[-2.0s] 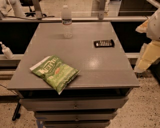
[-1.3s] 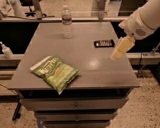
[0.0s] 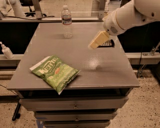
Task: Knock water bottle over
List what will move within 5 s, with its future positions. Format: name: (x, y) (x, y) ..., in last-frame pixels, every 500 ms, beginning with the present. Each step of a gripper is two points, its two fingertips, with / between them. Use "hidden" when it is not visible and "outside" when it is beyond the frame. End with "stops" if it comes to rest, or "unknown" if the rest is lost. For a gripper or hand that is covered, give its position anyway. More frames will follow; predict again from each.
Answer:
clear plastic water bottle: (67, 23) (67, 23) (67, 23) (67, 23) (67, 23) (67, 23) (67, 23) (67, 23) (69, 22) (70, 21) (69, 16)
robot gripper: (90, 48)/(103, 19) (87, 43)/(101, 17) (85, 39)/(99, 15) (81, 35)/(95, 14) (74, 35)/(87, 16) (68, 35)/(80, 18) (63, 34)/(76, 18) (63, 29)/(71, 19) (65, 27)/(71, 20) (67, 26)/(73, 19) (67, 23)/(71, 15)

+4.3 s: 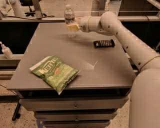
clear plastic water bottle: (70, 22) (70, 18) (68, 18) (67, 21) (66, 28) (65, 34) (65, 39) (64, 41) (64, 42) (65, 44) (65, 44)
robot gripper: (67, 27)/(73, 20) (67, 24)/(72, 16) (67, 24)/(70, 15) (68, 28)/(68, 17) (68, 34)/(67, 23) (68, 40)/(65, 29) (68, 45)/(64, 34) (69, 46)/(63, 34) (72, 48)/(60, 31) (76, 51)/(57, 28) (77, 50)/(59, 27)

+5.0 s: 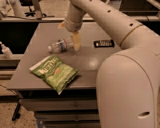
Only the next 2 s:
robot gripper: (77, 50)/(59, 27) (82, 44)/(72, 17) (86, 37)/(84, 7) (95, 38)/(99, 9) (104, 40)/(114, 10)

